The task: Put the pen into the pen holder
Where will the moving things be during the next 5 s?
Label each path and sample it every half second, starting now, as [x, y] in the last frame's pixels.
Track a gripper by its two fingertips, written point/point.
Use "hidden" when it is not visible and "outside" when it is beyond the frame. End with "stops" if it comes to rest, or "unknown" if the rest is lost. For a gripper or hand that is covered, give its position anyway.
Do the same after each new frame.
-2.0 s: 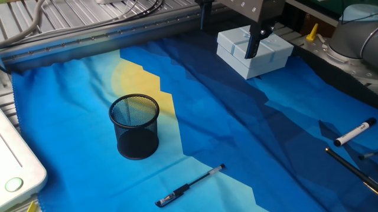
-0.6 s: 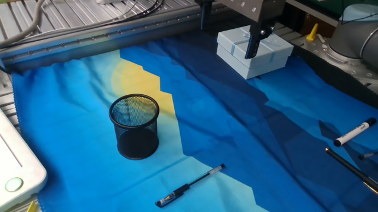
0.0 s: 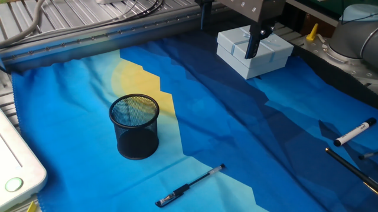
gripper: [250, 51]/[207, 24] [250, 51]/[207, 24] [233, 34]/[231, 32] [234, 33]/[232, 31] [235, 35]/[233, 33] [236, 36]/[234, 34] [226, 36]/[224, 34] [219, 36]/[217, 34] [221, 36]/[219, 34] [228, 32]/[226, 30] [210, 32]/[208, 30]

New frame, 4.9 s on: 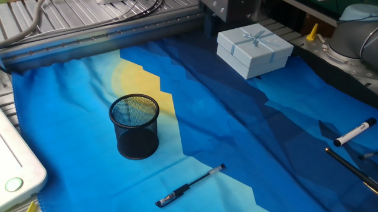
gripper: [216, 29]/[214, 27] [210, 40]/[208, 38] [208, 39]/[206, 37] [199, 40]/[197, 38] [187, 50]/[185, 48] [192, 67]/[190, 65] [208, 95]/[200, 85] [217, 121]/[198, 101] [208, 121]/[197, 112] [205, 113]/[194, 104] [213, 102]/[202, 93]

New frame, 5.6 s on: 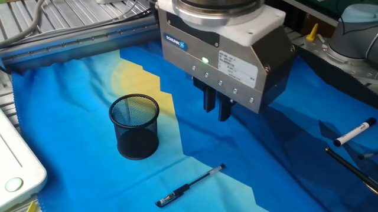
gripper: [224, 112]/[212, 105] [224, 111]/[212, 104] [222, 128]/[212, 119] [223, 145]/[213, 135] [230, 167]/[211, 148] [223, 171]/[206, 153] [216, 167]/[208, 158] [215, 171]/[207, 162] [220, 176]/[205, 159] [221, 174]/[208, 160] [219, 173]/[211, 165]

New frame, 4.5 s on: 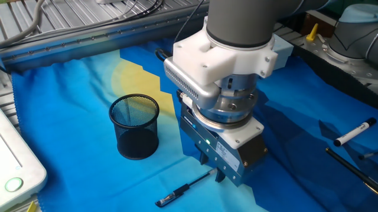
black gel pen: [190, 185] [190, 185] [190, 185] [190, 185] [190, 187] [189, 184] [185, 169] [181, 154] [168, 128] [162, 115] [154, 98]
gripper: [219, 171]/[211, 162] [219, 173]/[211, 165] [218, 175]/[210, 166] [214, 172]/[212, 170] [215, 173]/[213, 170] [214, 169]/[212, 166] [211, 156]/[209, 153] [208, 136]/[205, 133] [198, 112]/[195, 109] [189, 90]/[187, 88] [184, 83]/[182, 81]

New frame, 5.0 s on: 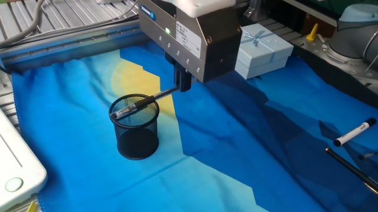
black gel pen: [154, 98] [155, 97] [157, 95] [159, 95] [153, 97] [148, 98] [147, 99] [146, 101] [144, 102] [140, 106] [143, 105]
gripper: [185, 83]/[182, 81] [185, 82]/[183, 79] [187, 79]/[184, 76] [188, 79]/[185, 76] [182, 80]/[180, 78] [176, 83]/[173, 80] [176, 85]/[173, 82] [176, 85]/[173, 83] [175, 87]/[172, 85] [172, 93]/[169, 91] [172, 94]/[169, 91]

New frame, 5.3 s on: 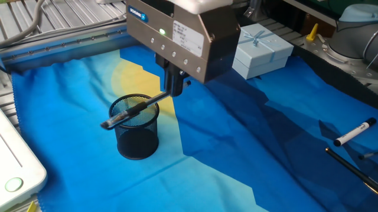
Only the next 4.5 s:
black gel pen: [146, 104] [149, 95] [151, 83] [150, 70] [159, 66] [168, 68] [168, 73] [169, 81] [172, 81] [166, 77]
gripper: [174, 90]/[171, 87] [176, 79]/[173, 77] [171, 67]/[168, 65] [172, 53]/[169, 51] [182, 51]/[179, 50] [190, 53]/[188, 51] [191, 56]/[188, 54] [192, 66]/[190, 64] [195, 61]/[193, 59] [188, 55]/[186, 53]

